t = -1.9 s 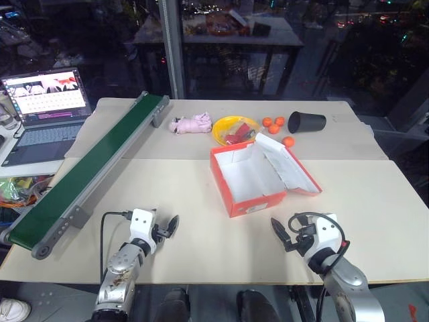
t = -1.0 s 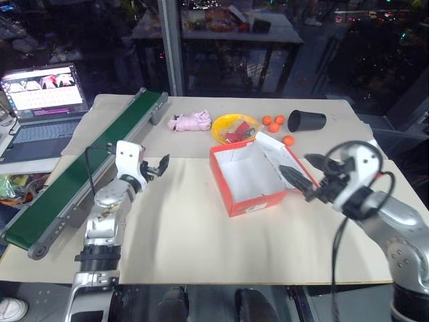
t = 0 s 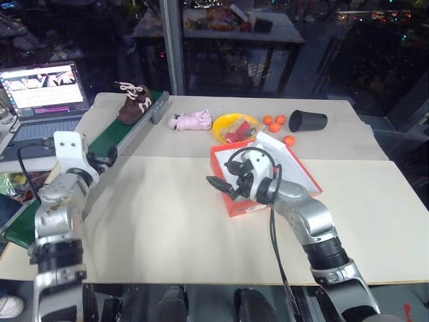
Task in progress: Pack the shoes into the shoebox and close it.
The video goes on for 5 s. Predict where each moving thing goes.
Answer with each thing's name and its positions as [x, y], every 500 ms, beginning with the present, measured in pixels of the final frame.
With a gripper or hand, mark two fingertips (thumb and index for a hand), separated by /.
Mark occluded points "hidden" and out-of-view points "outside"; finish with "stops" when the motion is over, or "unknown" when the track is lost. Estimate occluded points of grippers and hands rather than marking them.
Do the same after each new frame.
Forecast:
brown shoe with pink laces: [135, 105] [118, 121] [101, 140] [89, 155] [110, 148] [174, 129] [237, 111] [262, 104] [254, 141] [255, 165] [252, 167]
left gripper: [115, 146]/[88, 144] [102, 135]/[76, 132] [98, 145]/[74, 137] [96, 153]/[77, 142] [113, 148]/[95, 138] [172, 128]/[158, 121] [232, 108]/[221, 105] [233, 98]/[216, 98] [196, 131]/[177, 126] [188, 143]/[169, 136] [189, 143]/[170, 137]
right gripper: [206, 177]/[225, 164] [201, 176]/[219, 161] [202, 178]/[221, 162] [205, 178]/[223, 162] [209, 172]/[227, 158] [227, 141]/[239, 137] [245, 111]/[250, 117] [260, 103]/[264, 110] [259, 138]/[261, 136] [258, 162]/[259, 156] [251, 164]/[249, 156]

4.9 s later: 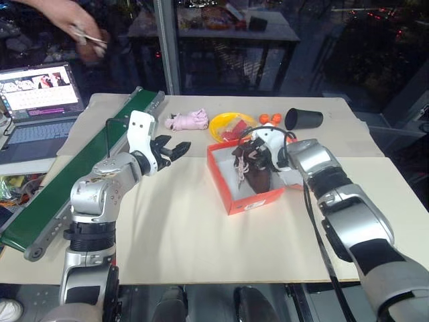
brown shoe with pink laces: [92, 46] [139, 91] [127, 105] [113, 121] [93, 141] [87, 149] [124, 123] [201, 93] [231, 98] [244, 107] [257, 152]
left gripper: [190, 142]/[172, 136] [184, 148]/[165, 142] [139, 151]/[116, 150] [106, 159]/[82, 158] [90, 168]/[63, 167] [90, 167]/[65, 164] [130, 140]/[108, 135] [203, 114]/[181, 110] [229, 120]/[206, 117] [224, 119]/[197, 113] [174, 122]/[148, 117]
right gripper: [253, 163]/[252, 156] [240, 168]/[236, 157] [204, 159]/[219, 148] [189, 181]/[205, 165] [192, 186]/[208, 169] [197, 184]/[213, 167] [212, 141]/[224, 143] [239, 89]/[242, 113] [249, 88]/[251, 109] [259, 95]/[260, 106] [268, 140]/[270, 136]
human hand: [84, 44]/[102, 55] [119, 70]/[135, 61] outside outside outside outside outside outside outside outside outside

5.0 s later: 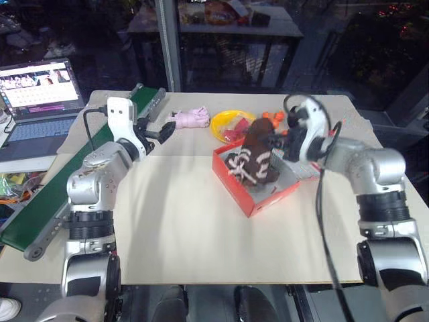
brown shoe with pink laces: [251, 168] [251, 174] [251, 178] [252, 185] [251, 192] [252, 192] [253, 187] [255, 181] stops
brown shoe with pink laces: [257, 152] [258, 166] [262, 171] [266, 182] [265, 196] [262, 200] [256, 197] [252, 196] stops
red shoebox with hinged lid: [262, 170] [263, 175] [263, 178] [262, 181] [262, 185] [263, 187] [262, 187] [263, 185] stops
left gripper: [174, 122]/[148, 117] [173, 125]/[147, 122] [172, 129]/[146, 126] [172, 131]/[146, 129] [172, 135]/[145, 132] [171, 138]/[145, 135] [176, 140]/[150, 136] [181, 142]/[156, 137] [205, 163]/[186, 145] [217, 175]/[206, 151] [217, 174]/[207, 149]
right gripper: [268, 140]/[270, 136] [260, 153]/[264, 149] [261, 156]/[265, 152] [263, 168]/[267, 163] [261, 194]/[261, 188] [256, 205]/[253, 195] [249, 200]/[244, 182] [244, 192]/[240, 169] [269, 184]/[274, 174] [315, 201]/[322, 198] [311, 200]/[317, 194]

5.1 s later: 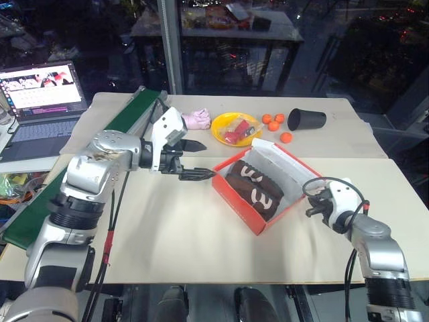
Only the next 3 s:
red shoebox with hinged lid: [264, 183] [273, 160] [257, 179] [250, 187] stops
left gripper: [217, 174]/[206, 148] [215, 173]/[205, 147] [216, 173]/[206, 147] [214, 175]/[203, 151] [211, 180]/[199, 157] [201, 185]/[187, 166] [186, 206]/[167, 195]
right gripper: [308, 199]/[314, 192] [308, 174]/[314, 168] [274, 176]/[280, 172] [251, 189]/[257, 185] [254, 186]/[262, 181] [288, 196]/[309, 187] [311, 221]/[337, 222]

